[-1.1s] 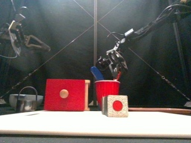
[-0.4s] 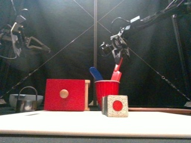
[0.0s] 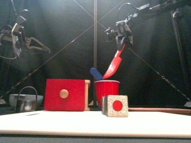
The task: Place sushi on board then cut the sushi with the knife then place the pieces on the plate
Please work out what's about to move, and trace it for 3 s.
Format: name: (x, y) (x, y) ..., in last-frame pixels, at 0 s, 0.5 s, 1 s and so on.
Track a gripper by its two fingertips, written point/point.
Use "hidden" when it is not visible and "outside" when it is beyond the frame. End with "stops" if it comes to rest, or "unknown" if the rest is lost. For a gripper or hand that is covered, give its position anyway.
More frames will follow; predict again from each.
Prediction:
red plastic knife: (114, 64) (114, 54) (111, 57) (107, 54) (103, 49) (102, 48) (101, 47)
robot's left gripper: (43, 52)/(43, 52) (44, 51)/(44, 51) (45, 48)/(45, 48) (51, 44)/(51, 44) (59, 43)/(56, 37) (70, 55)/(66, 43) (68, 58)/(67, 50)
robot's right gripper: (117, 49)/(119, 53) (121, 39)/(123, 43) (125, 43)/(125, 48) (127, 38)/(126, 43) (127, 36)/(125, 41) (126, 36)/(124, 41) (126, 34)/(124, 39)

